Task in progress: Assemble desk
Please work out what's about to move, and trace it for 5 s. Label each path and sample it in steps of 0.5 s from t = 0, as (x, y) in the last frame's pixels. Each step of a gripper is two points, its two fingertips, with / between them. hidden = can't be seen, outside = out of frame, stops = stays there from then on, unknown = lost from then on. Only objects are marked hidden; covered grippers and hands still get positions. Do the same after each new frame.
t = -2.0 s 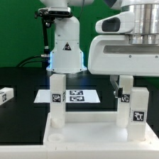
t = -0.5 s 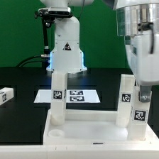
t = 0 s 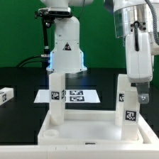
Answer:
gripper: (145, 97)/(145, 101) (147, 79)/(153, 81) (146, 82)/(154, 84) (110, 67)/(129, 63) (83, 69)/(110, 64) (55, 62)/(86, 58) (36, 64)/(63, 60) (27, 66)/(52, 64) (9, 76)/(28, 76) (10, 78)/(30, 79) outside/(11, 92)

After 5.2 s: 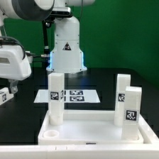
white desk leg: (1, 97) (1, 97) (1, 97) (10, 95) (24, 91) (27, 92) (28, 92) (29, 92) (31, 93) (31, 97) (31, 100)
gripper: outside/(11, 92) outside/(1, 92) outside/(5, 100) outside/(0, 100) (23, 93)/(33, 93) (28, 92)/(37, 90) (31, 93)/(36, 90) (30, 91)/(31, 88) (40, 91)/(35, 88) (39, 93)/(31, 90) (39, 95)/(29, 92)

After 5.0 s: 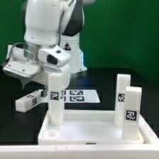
white desk leg: (132, 114) (132, 114) (132, 114) (132, 114) (132, 114) (132, 114) (132, 114) (132, 114) (133, 113) (133, 111) (133, 111)
gripper: (39, 95)/(29, 92) (36, 90)/(21, 82) (36, 90)/(21, 82) (36, 91)/(25, 82) (26, 88)/(24, 78) (19, 87)/(27, 78) (6, 91)/(27, 85) (7, 92)/(31, 91) (13, 93)/(34, 97) (16, 92)/(32, 96) (19, 92)/(35, 96)

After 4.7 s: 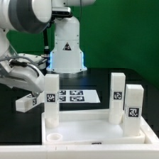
white desk leg: (31, 100) (31, 100) (31, 100) (30, 98) (27, 93) (19, 89) (15, 77) (19, 80) (48, 83) (64, 95) (59, 103)
gripper: (17, 91)/(33, 96) (16, 94)/(32, 99) (15, 95)/(31, 100) (14, 99)/(29, 105) (14, 94)/(21, 96) (5, 84)/(14, 84) (1, 63)/(13, 62) (5, 61)/(17, 61) (50, 63)/(64, 62) (57, 74)/(71, 74) (55, 79)/(70, 80)

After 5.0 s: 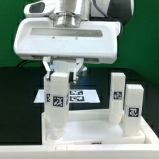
white desk leg: (59, 103) (55, 105) (57, 107) (58, 109) (57, 110) (54, 111) (52, 111) stops
gripper: (55, 79)/(70, 80) (50, 83)/(65, 84) (48, 88)/(63, 90) (44, 88)/(67, 90) (43, 90)/(77, 91) (37, 92)/(70, 93) (42, 93)/(62, 95) (47, 93)/(56, 96) (51, 93)/(53, 98) (45, 93)/(69, 98) (32, 95)/(66, 95)

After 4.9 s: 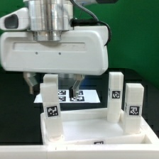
white desk leg: (52, 111) (52, 111) (53, 112) (55, 112) (53, 112) (52, 112) (54, 112) (56, 112) stops
gripper: (38, 94)/(69, 96) (37, 95)/(61, 96) (42, 95)/(56, 97) (53, 96)/(54, 99) (47, 95)/(57, 101) (45, 94)/(70, 99) (38, 93)/(71, 95) (48, 94)/(61, 95) (54, 94)/(57, 97) (56, 93)/(53, 97) (58, 94)/(54, 97)

